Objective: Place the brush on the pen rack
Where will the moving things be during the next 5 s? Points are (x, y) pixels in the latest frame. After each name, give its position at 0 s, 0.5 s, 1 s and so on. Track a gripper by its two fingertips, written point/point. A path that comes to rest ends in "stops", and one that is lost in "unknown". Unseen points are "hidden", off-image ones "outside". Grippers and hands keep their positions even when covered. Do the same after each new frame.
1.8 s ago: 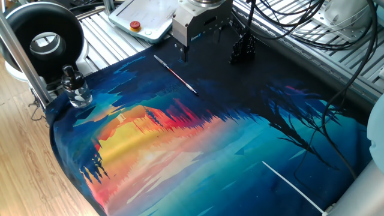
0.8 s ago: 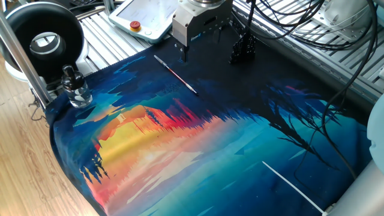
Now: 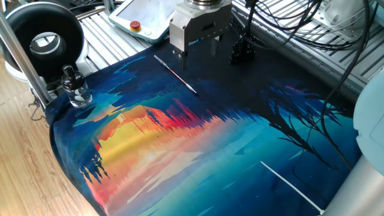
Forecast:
gripper: (183, 69)/(220, 56) (185, 70)/(214, 59) (189, 67)/(209, 61) (192, 66)/(204, 62) (194, 67)/(200, 65) (195, 67)/(199, 65) (197, 67)/(201, 65) (199, 66)/(204, 65) (202, 66)/(206, 65) stops

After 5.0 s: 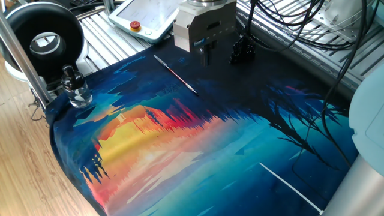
gripper: (203, 65)/(208, 64) (206, 66)/(210, 65) (199, 66)/(203, 64) (194, 64)/(198, 62) (197, 64)/(202, 62) (203, 68)/(207, 66) (209, 75)/(213, 73) (211, 75)/(216, 74) (208, 73)/(212, 72) (203, 69)/(207, 67) (200, 64)/(204, 62)

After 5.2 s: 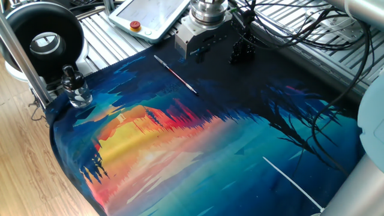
gripper: (199, 62)/(203, 61) (199, 65)/(203, 64) (191, 66)/(195, 64) (185, 67)/(189, 65) (182, 68)/(186, 67) (180, 71)/(184, 69) (180, 75)/(185, 72) (179, 78)/(186, 76) (177, 79)/(185, 76) (175, 77)/(182, 74) (173, 76)/(181, 73)

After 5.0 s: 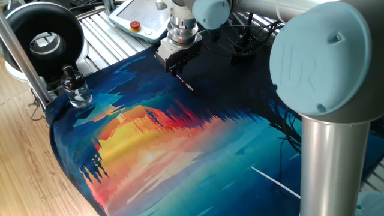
gripper: (173, 76)/(181, 73) (173, 77)/(181, 73) (175, 77)/(183, 74) (176, 78)/(183, 75) (176, 79)/(184, 76) (177, 79)/(185, 76) (181, 80)/(190, 77) (181, 82)/(189, 79) (180, 83)/(188, 80) (179, 80)/(187, 77) (177, 78)/(186, 75)

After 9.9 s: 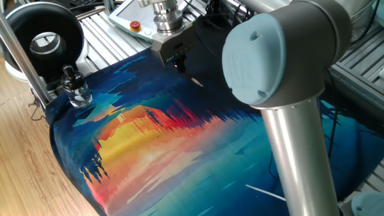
thin red and silver brush: (181, 70) (184, 67) (189, 66) (193, 70) (190, 71) (187, 69) (184, 69) (178, 76) (175, 80) (173, 82) (176, 80)
gripper: (181, 73)/(184, 71) (185, 69)/(188, 67) (189, 68)/(192, 65) (194, 72)/(196, 69) (193, 73)/(193, 69) (191, 70)/(189, 66) (188, 69)/(186, 65) (183, 76)/(181, 72) (179, 82)/(178, 77) (177, 83)/(176, 79) (180, 81)/(178, 77)

